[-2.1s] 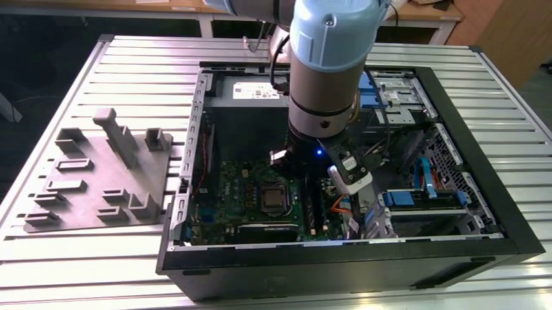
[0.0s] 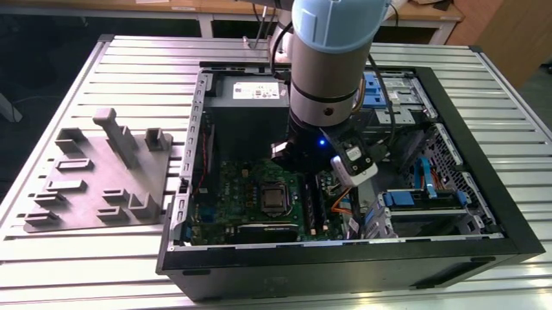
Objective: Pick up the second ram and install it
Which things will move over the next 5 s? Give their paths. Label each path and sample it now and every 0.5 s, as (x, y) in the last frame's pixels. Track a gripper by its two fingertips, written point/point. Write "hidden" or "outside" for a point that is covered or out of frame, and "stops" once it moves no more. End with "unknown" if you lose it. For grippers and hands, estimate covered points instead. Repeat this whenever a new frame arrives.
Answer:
gripper: (316, 186)/(311, 186) (314, 186)/(314, 186) (314, 185)/(314, 185) (314, 183)/(314, 183) (313, 181)/(313, 181) (313, 178)/(313, 178) (312, 174)/(312, 174) (312, 171)/(312, 171) stops

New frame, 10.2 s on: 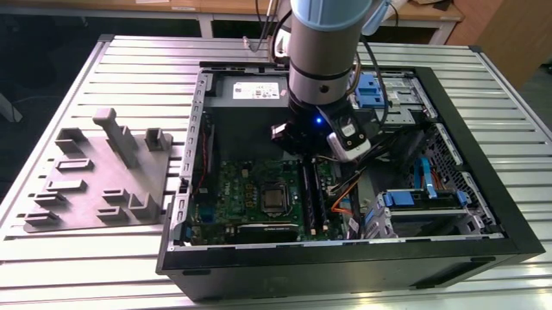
gripper: (312, 168)/(312, 168) (312, 171)/(312, 171) (313, 175)/(313, 175) (313, 179)/(313, 179) (314, 183)/(314, 183) (315, 189)/(315, 189) (316, 195)/(316, 195) (316, 200)/(316, 200) (317, 203)/(317, 203) (317, 207)/(317, 207) (318, 210)/(318, 210)

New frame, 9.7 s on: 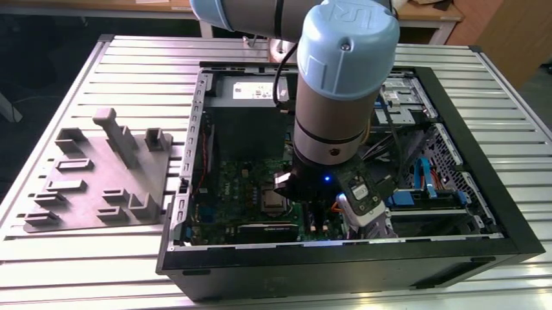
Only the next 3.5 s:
gripper: (317, 214)/(316, 214) (317, 211)/(317, 211) (318, 208)/(318, 208) (319, 206)/(319, 206) (319, 206)/(319, 206) (318, 200)/(318, 200) (317, 193)/(317, 193) (316, 185)/(316, 185)

